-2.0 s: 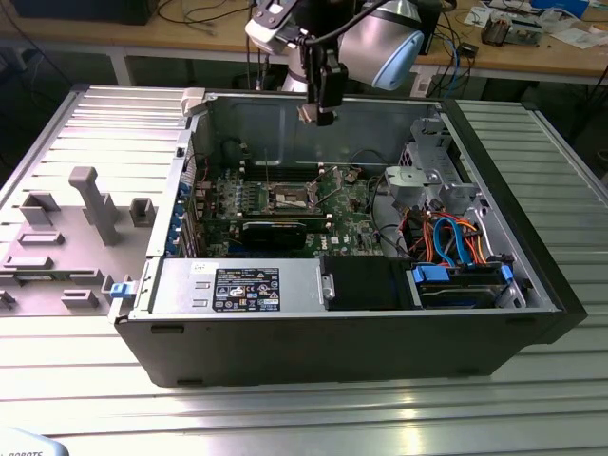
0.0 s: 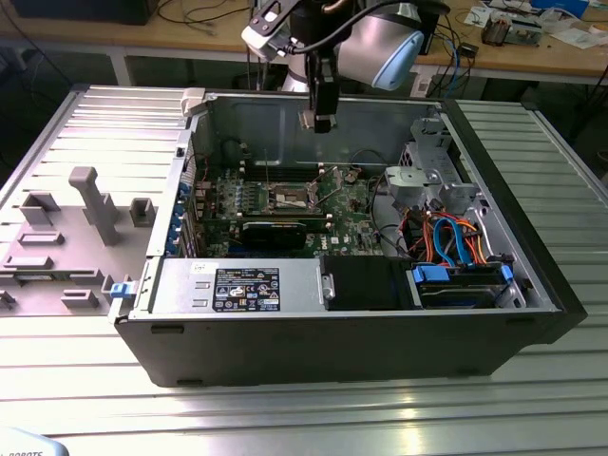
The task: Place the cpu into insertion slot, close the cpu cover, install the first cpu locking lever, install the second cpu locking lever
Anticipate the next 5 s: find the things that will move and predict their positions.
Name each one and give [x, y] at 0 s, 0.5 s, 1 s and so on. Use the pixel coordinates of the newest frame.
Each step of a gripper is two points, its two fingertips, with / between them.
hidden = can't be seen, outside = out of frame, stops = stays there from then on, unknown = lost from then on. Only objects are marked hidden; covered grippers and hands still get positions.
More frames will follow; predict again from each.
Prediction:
silver CPU chip: [317, 119] [317, 120] [317, 121] [317, 122] [317, 124] [317, 126] [317, 127] [317, 129] [317, 131] stops
gripper: [321, 131]/[317, 113] [320, 134]/[317, 116] [320, 135]/[317, 117] [320, 135]/[317, 117] [320, 136]/[317, 118] [320, 138]/[317, 120] [319, 140]/[316, 122] [319, 142]/[316, 124] [319, 143]/[316, 124] stops

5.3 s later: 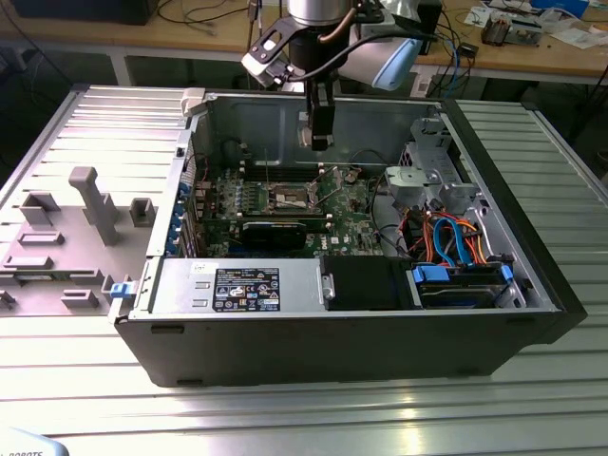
silver CPU chip: [316, 137] [316, 139] [316, 141] [315, 142] [312, 149] [310, 152] [308, 156] [308, 156] [308, 156] [308, 156] [303, 161]
gripper: [318, 149]/[315, 131] [318, 152]/[315, 133] [318, 153]/[315, 135] [317, 155]/[314, 137] [314, 161]/[312, 143] [311, 165]/[310, 147] [309, 168]/[308, 150] [309, 168]/[308, 150] [309, 168]/[308, 150] [309, 169]/[308, 151] [305, 174]/[303, 156]

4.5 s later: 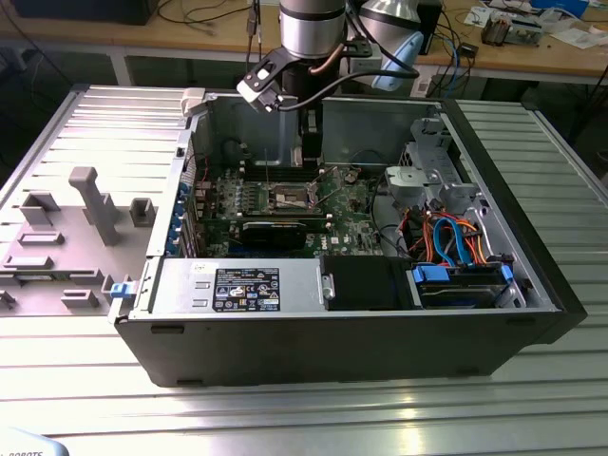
silver CPU chip: [308, 156] [303, 161] [299, 166] [296, 170] [295, 174] [295, 174] [295, 174] [295, 178] [295, 181] stops
gripper: [309, 169]/[308, 151] [305, 174]/[303, 156] [300, 178]/[298, 160] [298, 181]/[296, 164] [297, 185]/[296, 167] [297, 185]/[296, 167] [297, 185]/[296, 167] [297, 188]/[296, 170] [296, 193]/[295, 175] stops

